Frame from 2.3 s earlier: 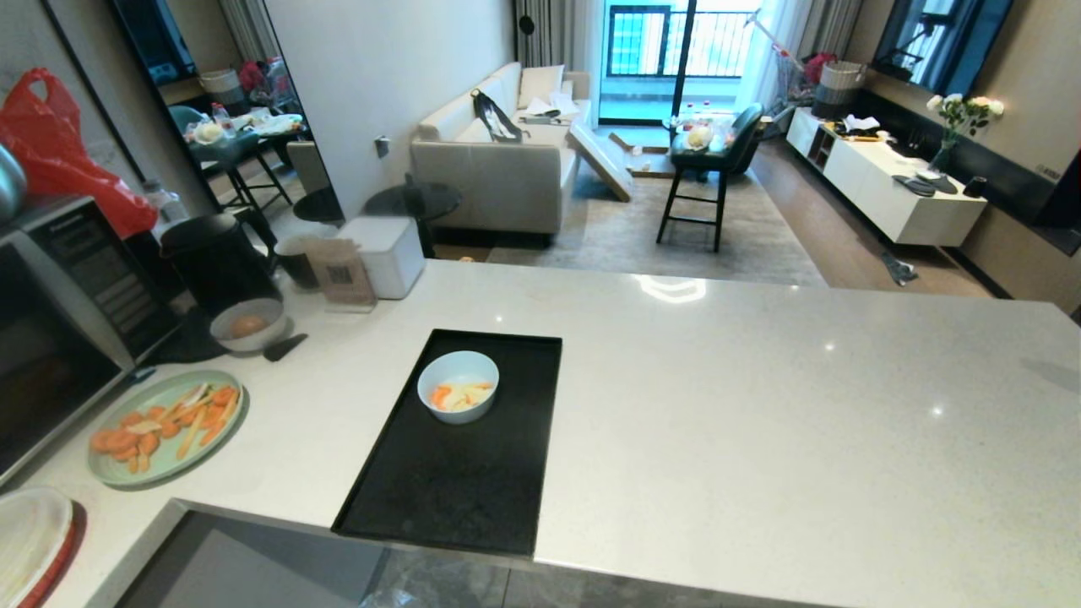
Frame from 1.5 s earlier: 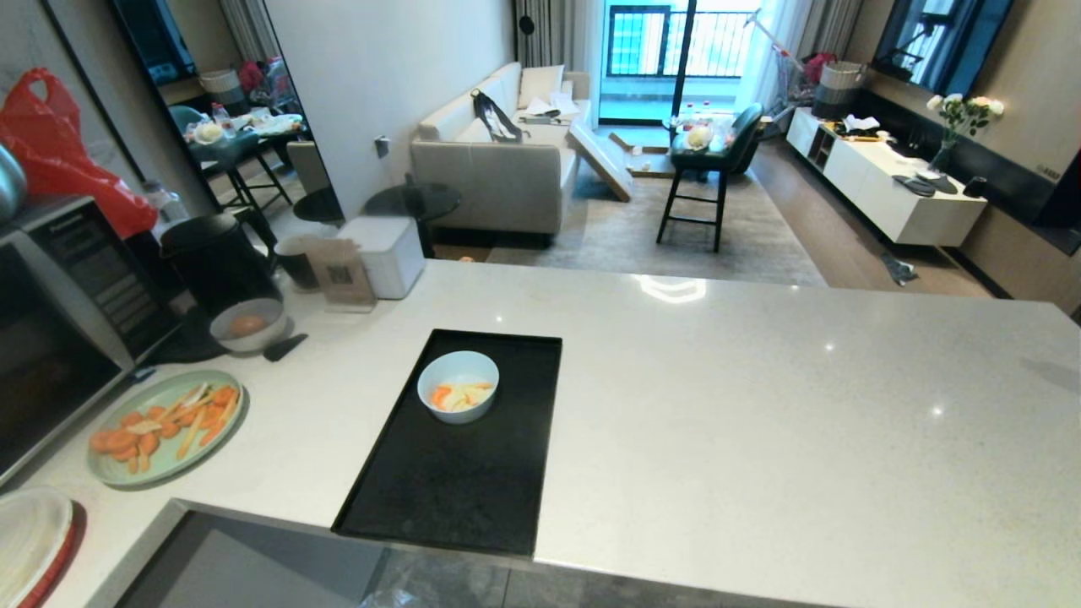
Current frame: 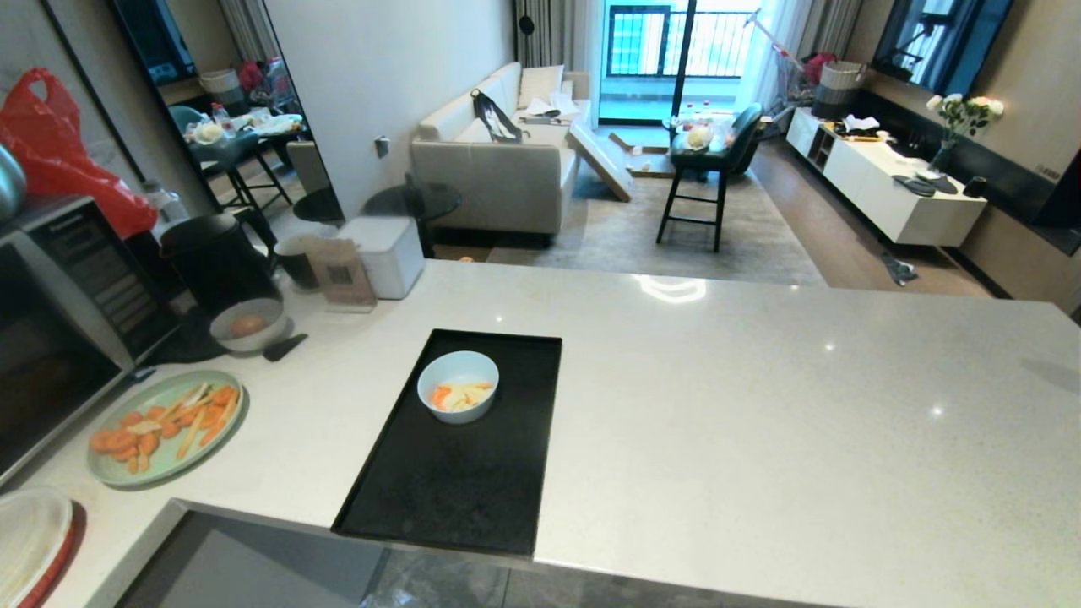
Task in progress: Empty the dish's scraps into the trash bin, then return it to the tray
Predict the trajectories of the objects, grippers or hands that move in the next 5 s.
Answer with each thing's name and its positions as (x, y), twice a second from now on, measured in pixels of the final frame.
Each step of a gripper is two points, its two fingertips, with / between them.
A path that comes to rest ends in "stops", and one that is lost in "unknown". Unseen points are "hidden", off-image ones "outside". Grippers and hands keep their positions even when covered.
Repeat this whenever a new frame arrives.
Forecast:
robot's left gripper: outside outside (99, 571)/(102, 572) (224, 393)/(227, 394) (358, 302)/(394, 316) (386, 310)/(441, 327) (380, 330)/(438, 346) (373, 345)/(432, 360) (377, 353)/(437, 369) (376, 359)/(434, 379) (376, 364)/(432, 386)

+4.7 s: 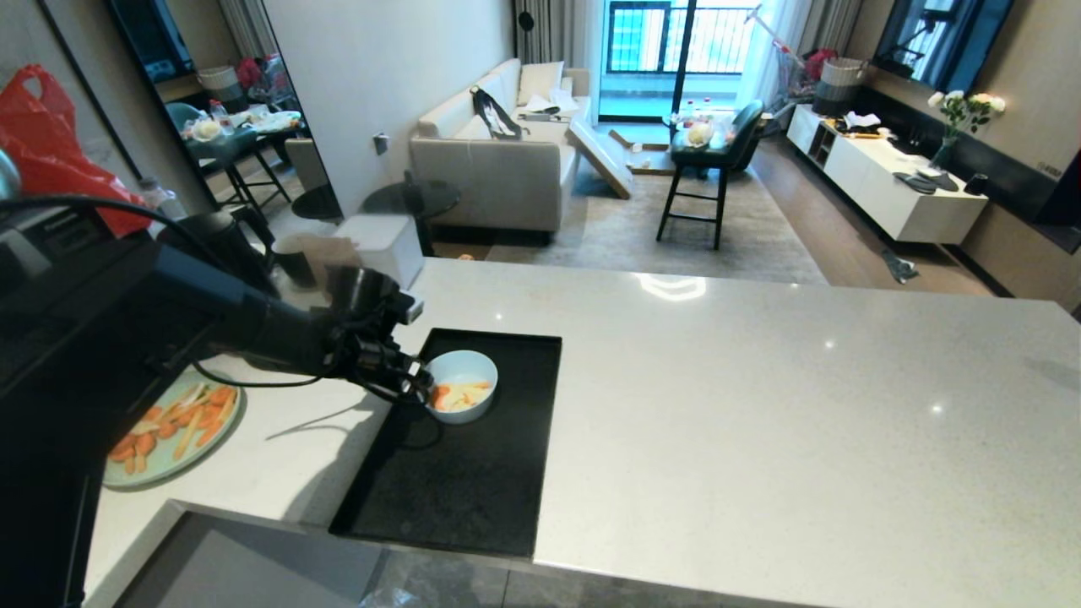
light blue bowl with food scraps: (458, 387) (458, 387) (458, 387) (452, 385) (439, 383) (433, 396) (412, 409) (385, 428) (292, 491) (227, 567) (202, 601)
robot's left gripper: (375, 360)/(432, 382) (377, 364)/(434, 387) (384, 365)/(440, 388) (400, 375)/(424, 385) (412, 387)/(414, 388) (402, 399)/(404, 400) (377, 400)/(379, 400) (346, 424)/(348, 424) (242, 491)/(245, 490) (159, 586)/(162, 586) outside

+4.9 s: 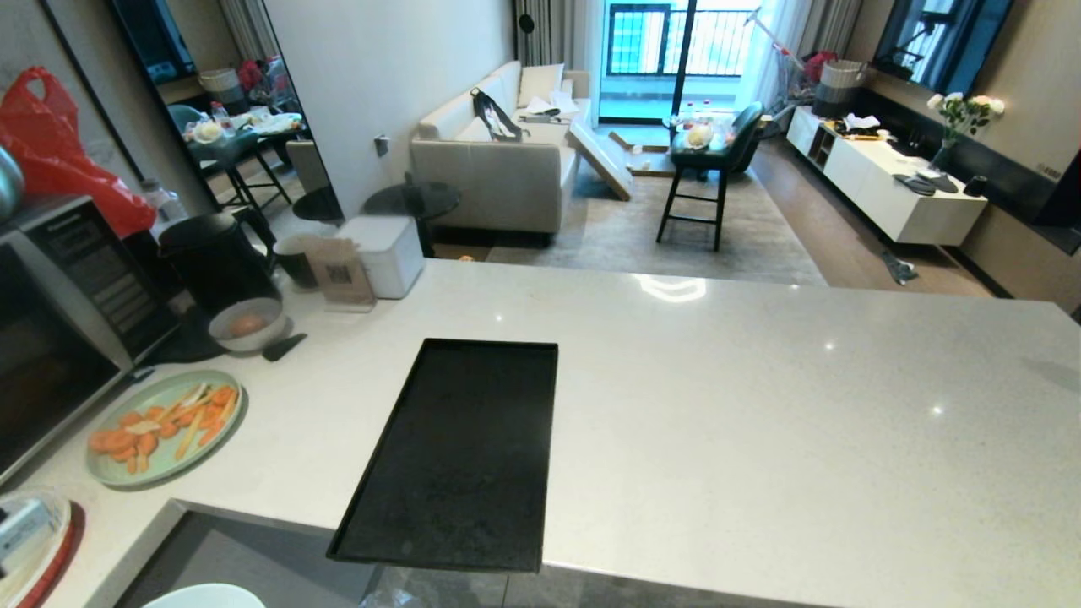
black rectangular tray: (459, 458) (459, 458) (459, 458) (459, 458) (459, 457) (462, 441) (473, 388) (477, 372) (480, 360) stops

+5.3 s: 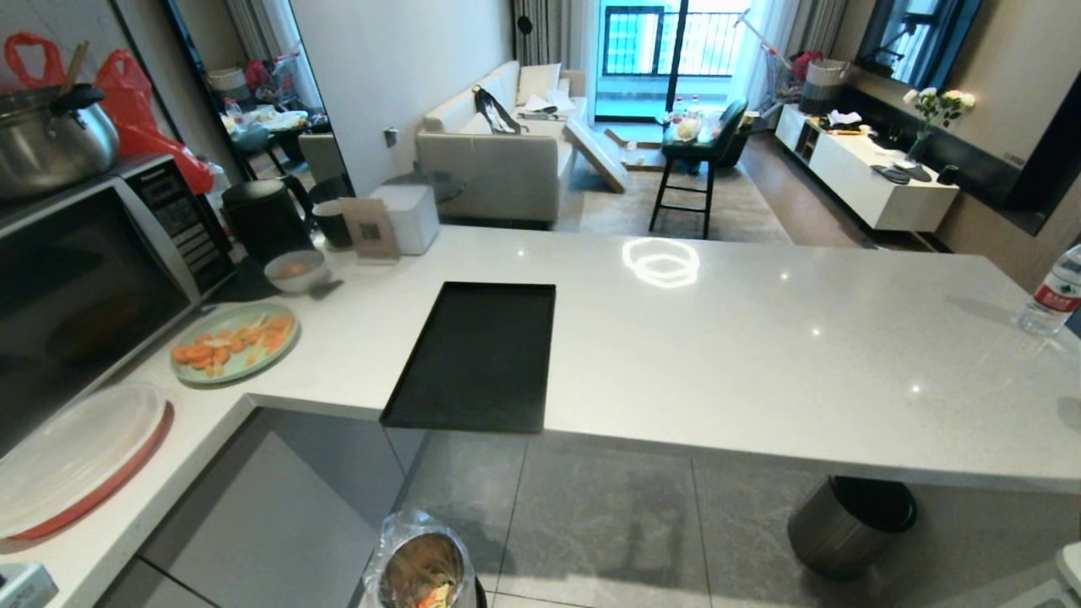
black rectangular tray: (480, 360) (478, 346) (475, 331) (469, 308) (461, 274) (452, 227) (443, 179) (439, 157) stops

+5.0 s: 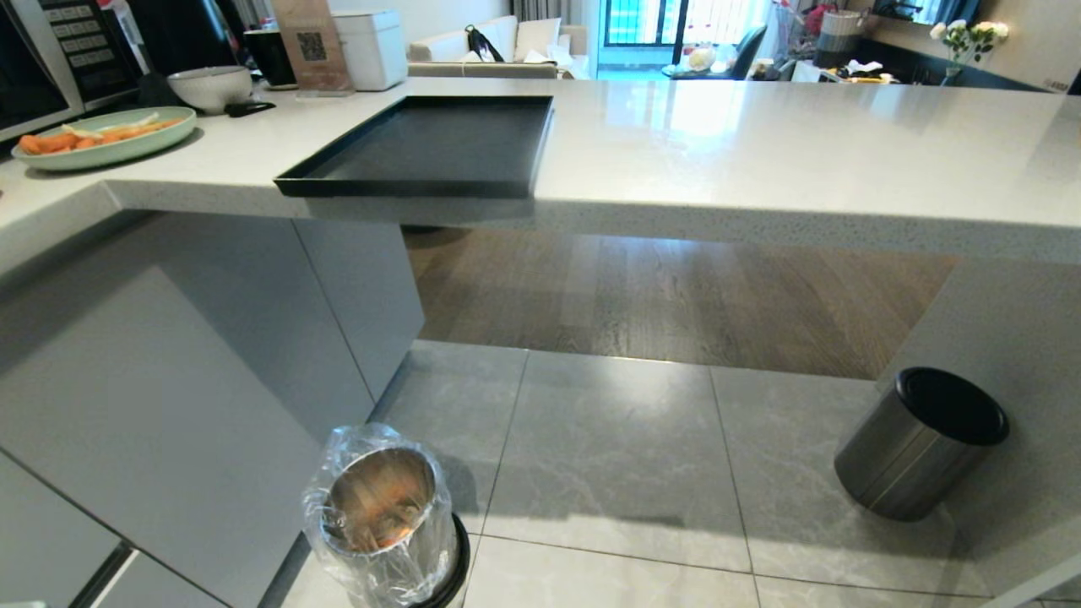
black rectangular tray: (437, 150) (459, 148) (572, 145) (695, 145) (695, 145) (677, 145) (634, 146) (597, 147) (600, 144) (601, 124) (602, 80)

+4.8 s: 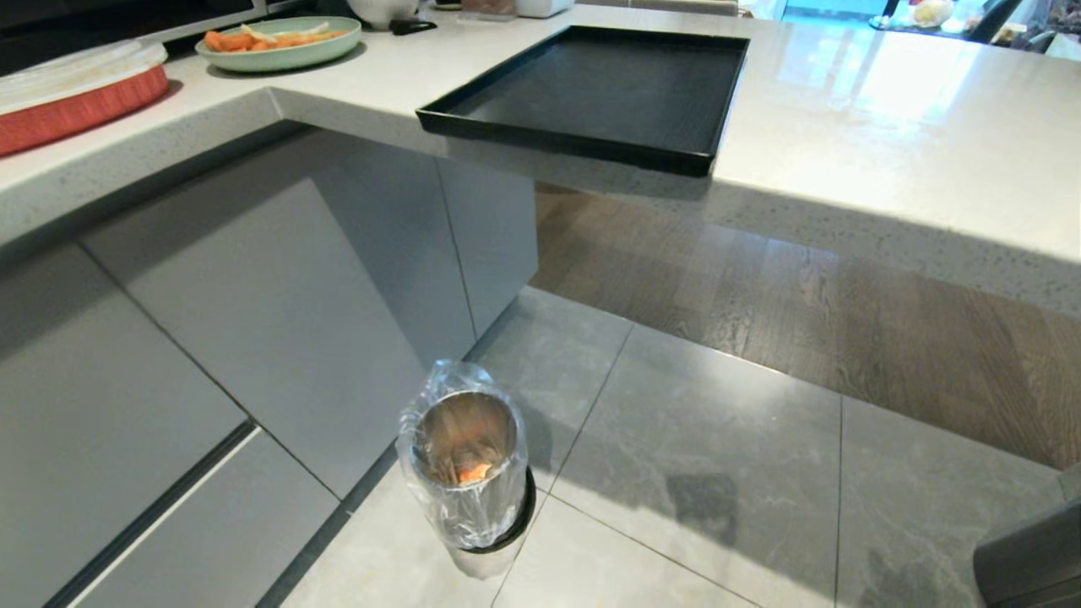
light blue bowl with food scraps: hidden hidden hidden hidden hidden hidden hidden hidden (233, 603) (253, 570) (249, 531)
black rectangular tray: (605, 98) (597, 52) (625, 27) (981, 13) hidden hidden hidden hidden hidden hidden hidden
robot's left gripper: outside outside outside outside outside outside outside outside outside (195, 599)/(198, 599) (199, 538)/(202, 538)

